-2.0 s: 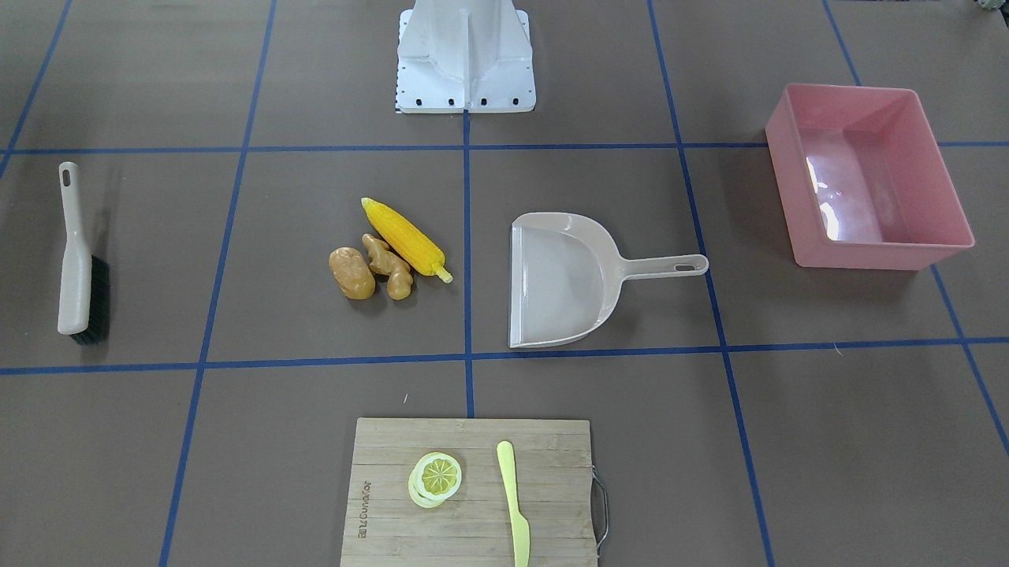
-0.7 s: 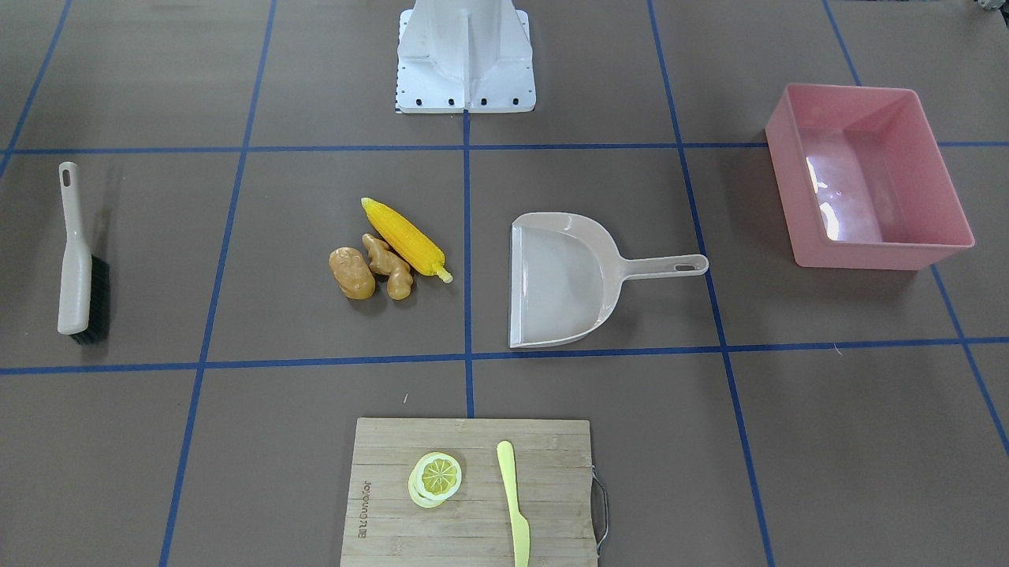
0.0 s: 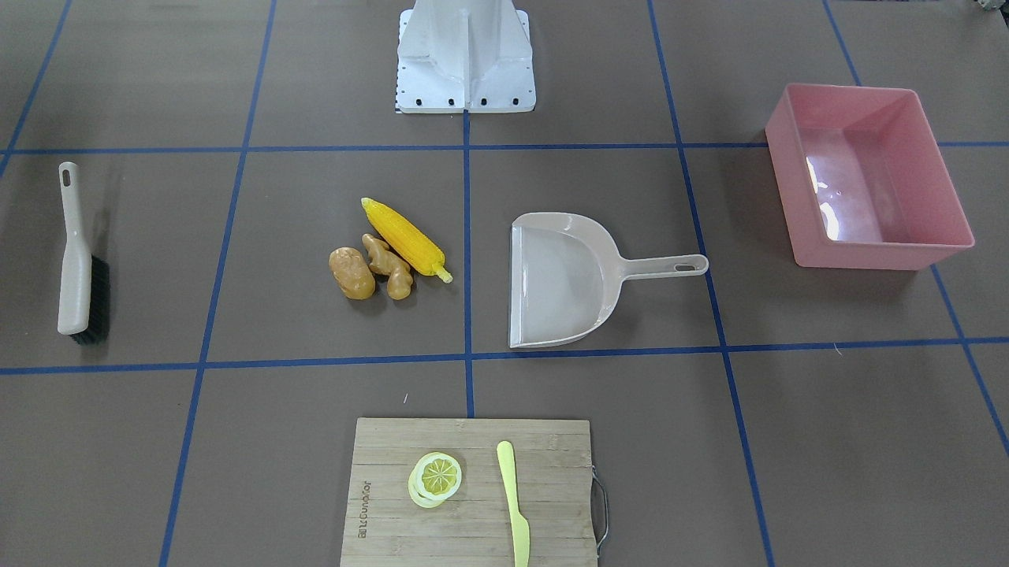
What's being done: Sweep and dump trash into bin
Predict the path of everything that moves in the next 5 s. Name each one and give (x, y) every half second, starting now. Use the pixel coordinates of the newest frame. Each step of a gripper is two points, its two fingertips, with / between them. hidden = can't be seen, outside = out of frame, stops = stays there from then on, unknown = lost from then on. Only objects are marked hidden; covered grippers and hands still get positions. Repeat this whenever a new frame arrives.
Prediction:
white brush with black bristles: (80, 273) (80, 273) (80, 273) (80, 273) (80, 273) (80, 273) (82, 272) (88, 272) (94, 271) (117, 272) (176, 271)
robot's left gripper: outside outside outside outside outside outside outside/(1003, 184) outside/(950, 191) (894, 233)/(824, 195) (817, 250)/(762, 205) (705, 246)/(675, 196)
robot's right gripper: outside outside outside (18, 198)/outside (89, 199)/(28, 210) (109, 198)/(51, 208) (98, 204)/(73, 209) (95, 207)/(79, 210) (102, 205)/(85, 208) (135, 199)/(119, 203) (197, 200)/(182, 204)

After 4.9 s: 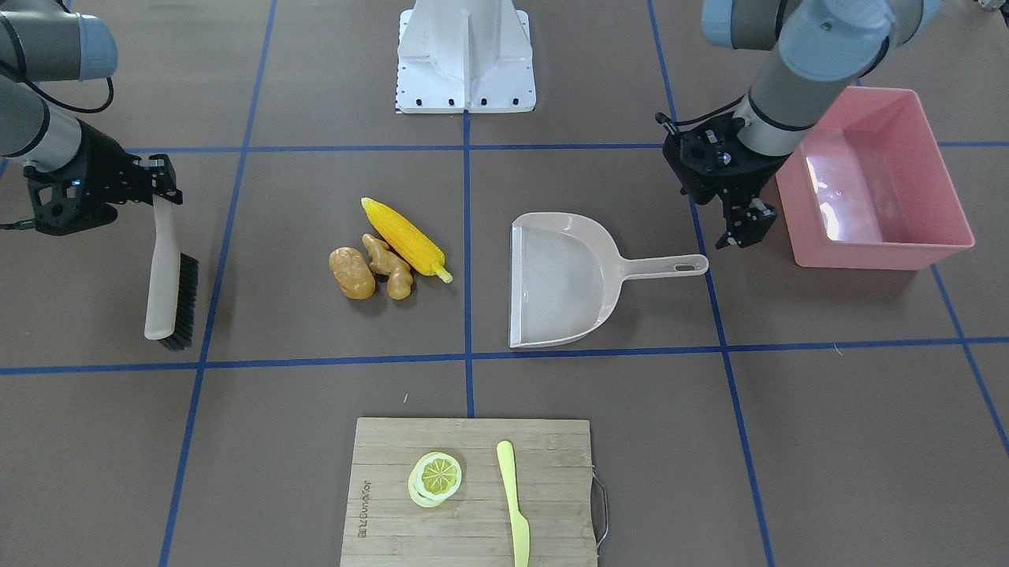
white brush with black bristles: (169, 274) (201, 259) (234, 244) (259, 234) (266, 235) (273, 237) (288, 230) (309, 217) (311, 211) (311, 206) (320, 205)
white dustpan: (571, 279) (571, 279) (571, 279) (571, 279) (571, 279) (571, 279) (567, 278) (560, 277) (535, 272) (509, 266) (495, 263)
robot's left gripper: (721, 247)/(687, 197) (679, 253)/(660, 203) (669, 278)/(654, 227) (666, 297)/(651, 246) (665, 297)/(651, 247) (667, 295)/(653, 248) (658, 277)/(656, 268) (650, 272)/(650, 271) (618, 277)/(618, 276) (586, 269)/(586, 268) (576, 265)/(576, 264)
robot's right gripper: (187, 200)/(171, 204) (222, 193)/(207, 196) (260, 169)/(245, 174) (273, 144)/(259, 150) (254, 155)/(242, 161) (268, 168)/(258, 174) (300, 161)/(291, 168) (316, 145)/(307, 151) (323, 135)/(315, 142) (324, 128)/(316, 135) (308, 138)/(300, 144)

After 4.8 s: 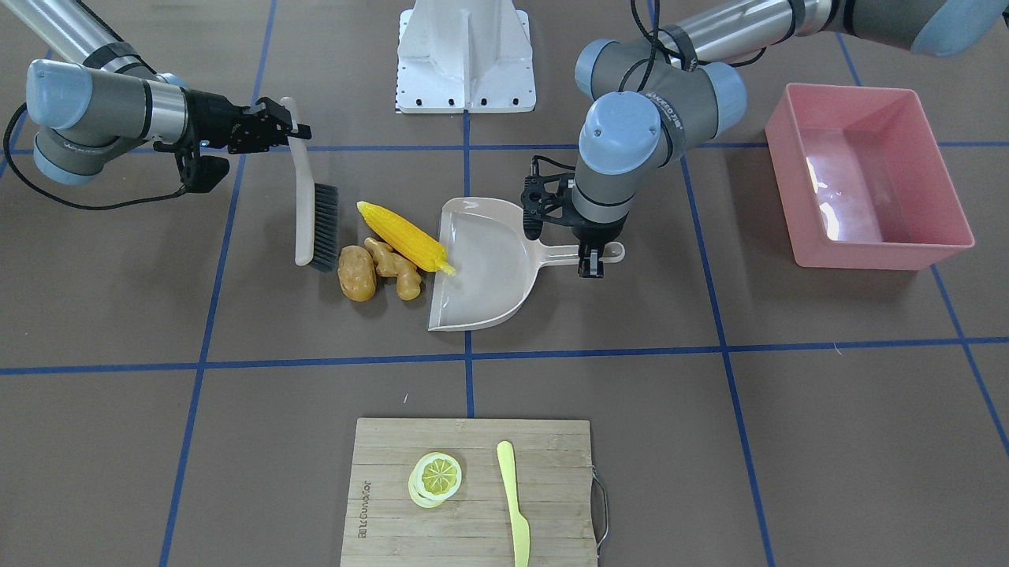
white brush with black bristles: (311, 203) (330, 207) (349, 211) (380, 214) (421, 218) (427, 214) (415, 207) (382, 227) (343, 258) (335, 270) (350, 267)
yellow corn cob: (405, 238) (411, 232) (417, 226) (427, 219) (441, 211) (445, 208) stops
ginger root: (396, 268) (411, 266) (425, 265) (443, 267) (463, 272) (469, 274) (468, 273) (470, 273) (473, 273) (478, 273) (484, 275)
brown potato: (356, 274) (374, 275) (391, 277) (406, 283) (419, 294) (424, 299) (424, 300) (425, 301) (427, 302) stops
robot's left gripper: (578, 266)/(578, 265) (577, 265)/(577, 264) (579, 265)/(579, 264) (581, 265)/(581, 264) (581, 266)/(581, 265) (582, 266)/(582, 265) (582, 266)/(582, 265) (582, 266)/(582, 265) (585, 265)/(585, 265) (593, 262)/(593, 261) (600, 259)/(600, 258)
robot's right gripper: (315, 133)/(307, 139) (314, 142)/(308, 149) (347, 142)/(340, 149) (387, 141)/(380, 148) (431, 142)/(423, 149) (448, 141)/(439, 147) (429, 133)/(420, 139) (376, 137)/(367, 143) (339, 180)/(330, 186) (341, 202)/(332, 208) (347, 203)/(338, 209)

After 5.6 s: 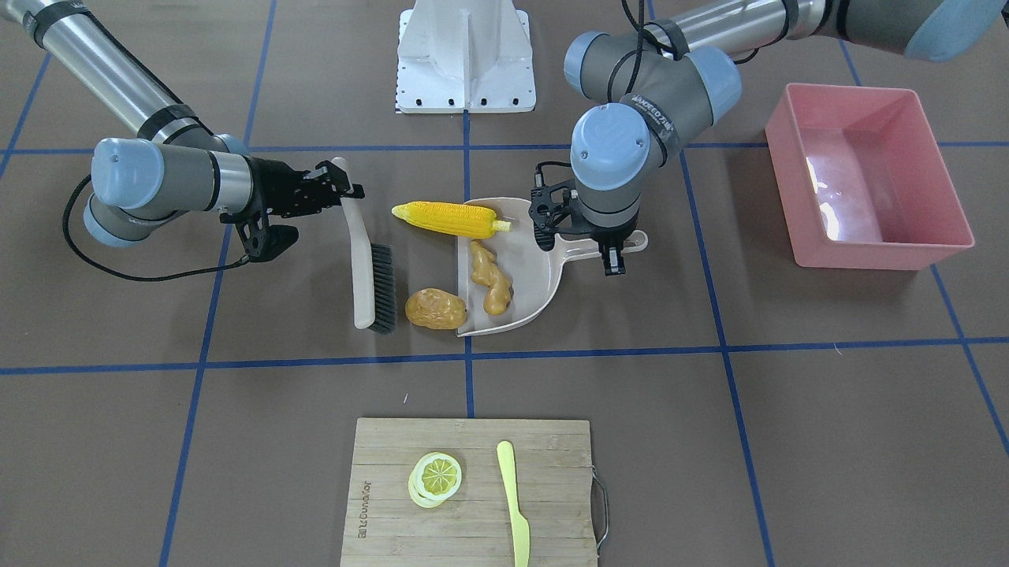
white brush with black bristles: (367, 265) (411, 255) (407, 252) (374, 251) (342, 251) (340, 230) (354, 200) (368, 169) (389, 175) (410, 184) (431, 190)
yellow corn cob: (451, 219) (451, 219) (449, 220) (446, 222) (443, 224) (439, 225) (436, 225) (432, 225) (437, 232) (442, 239) (448, 247)
brown potato: (435, 309) (471, 309) (488, 307) (495, 304) stops
robot's right gripper: (368, 191)/(359, 197) (399, 181)/(390, 187) (451, 174)/(441, 180) (444, 172)/(434, 179) (364, 176)/(353, 181) (354, 155)/(343, 156) (407, 134)/(397, 132) (402, 101)/(393, 99) (426, 68)/(416, 66) (445, 99)/(434, 98) (467, 122)/(455, 121)

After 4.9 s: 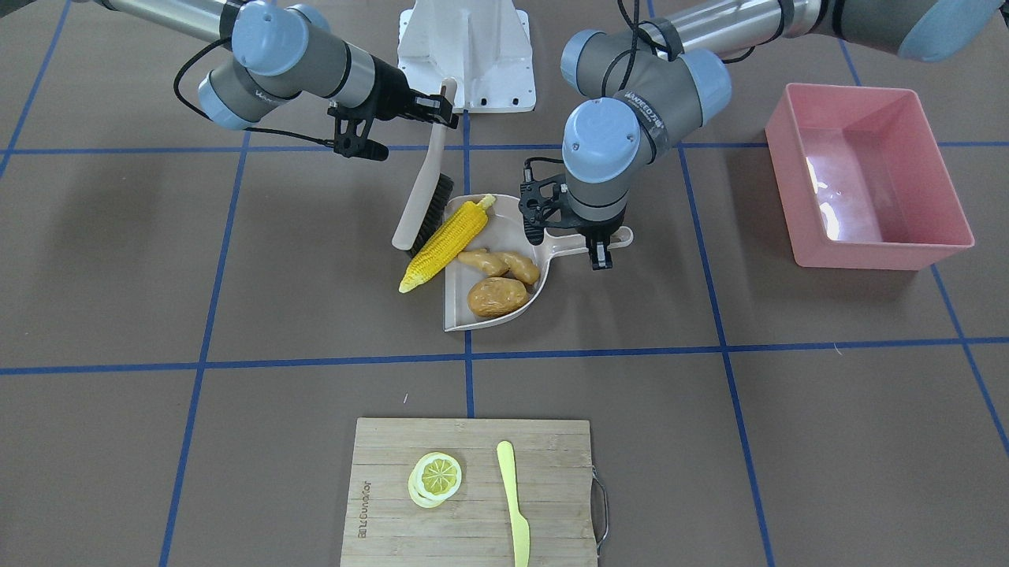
white brush with black bristles: (427, 191) (445, 190) (462, 189) (441, 199) (390, 216) (329, 250) (263, 293) (197, 336) (149, 363) (105, 358) (61, 347)
white dustpan: (503, 260) (500, 262) (496, 265) (490, 269) (482, 274) (526, 273) (598, 269) (670, 265) (775, 231) (838, 200) (892, 170)
yellow corn cob: (446, 244) (456, 256) (467, 269) (466, 275) (456, 277) (499, 276) (570, 274) (641, 273) (754, 246) (822, 219) (881, 192)
ginger root: (500, 265) (507, 268) (514, 272) (512, 274) (503, 275) (544, 274) (613, 272) (681, 269) (784, 232) (842, 198) (891, 166)
brown potato: (497, 296) (495, 301) (493, 305) (489, 309) (483, 314) (539, 312) (627, 307) (716, 303) (833, 262) (898, 227) (954, 193)
robot's left gripper: (588, 251)/(588, 251) (586, 253)/(586, 252) (583, 257)/(583, 256) (577, 262)/(577, 261) (570, 264)/(570, 263) (568, 254)/(568, 253) (634, 237)/(633, 236) (746, 210)/(745, 210) (831, 164)/(830, 163) (861, 118)/(860, 117) (902, 89)/(901, 89)
robot's right gripper: (459, 120)/(448, 119) (486, 120)/(474, 120) (496, 116)/(484, 117) (476, 120)/(463, 121) (427, 135)/(415, 135) (371, 165)/(358, 165) (310, 215)/(298, 220) (248, 245)/(235, 253) (198, 271)/(184, 280) (148, 287)/(132, 296) (92, 258)/(72, 266)

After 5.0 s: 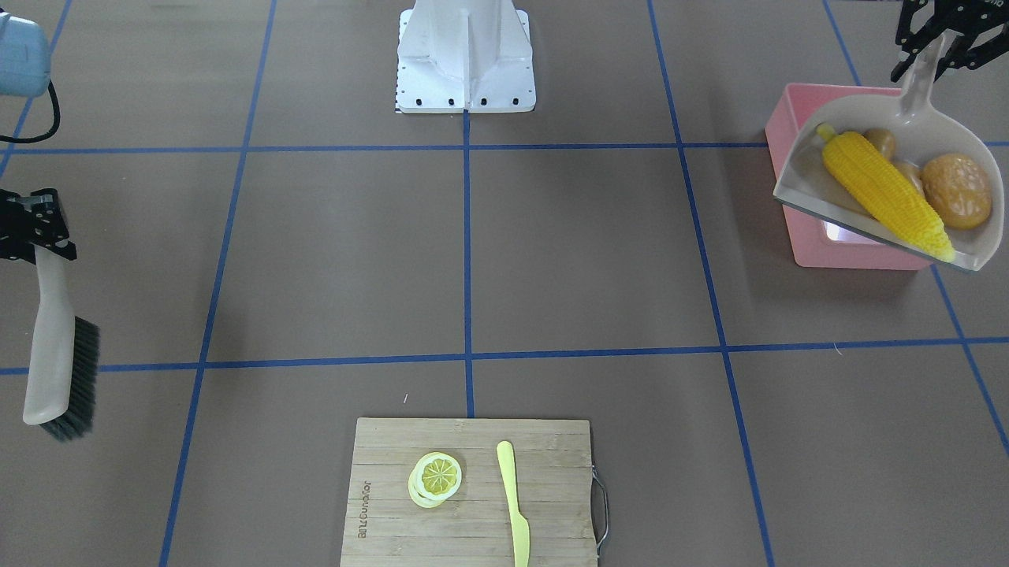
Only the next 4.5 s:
white brush with black bristles: (58, 346) (11, 286) (16, 271) (26, 261) (54, 260) (89, 263) (111, 267) (120, 268) stops
white dustpan: (895, 169) (933, 141) (942, 117) (949, 93) (955, 83) (962, 79) (960, 77) (951, 75) (945, 71) (936, 68)
yellow corn cob: (884, 191) (928, 162) (937, 135) (943, 109) (948, 98) (952, 91) (949, 88) (940, 88) (929, 85) (895, 87)
ginger root: (894, 164) (937, 133) (948, 110) (955, 86) (962, 78) (968, 74) (969, 73) (966, 74) (961, 75) (927, 98)
brown potato: (957, 191) (995, 160) (1001, 138) (1005, 117) (1006, 110) (1007, 107) (1005, 104) (1000, 102) (992, 99) (970, 112)
robot's left gripper: (905, 88)/(904, 87) (952, 60)/(951, 60) (972, 39)/(971, 39) (980, 24)/(979, 23) (990, 28)/(989, 27) (994, 30)/(993, 30) (1003, 27)/(1002, 26) (1007, 15)/(1007, 14) outside outside
robot's right gripper: (87, 257)/(66, 265) (25, 203)/(5, 207) (15, 168)/outside (40, 179)/(23, 180) (100, 184)/(83, 185) (124, 188)/(108, 189) (131, 196)/(115, 197) (146, 199)/(104, 202) (145, 201)/(88, 206) (36, 239)/outside

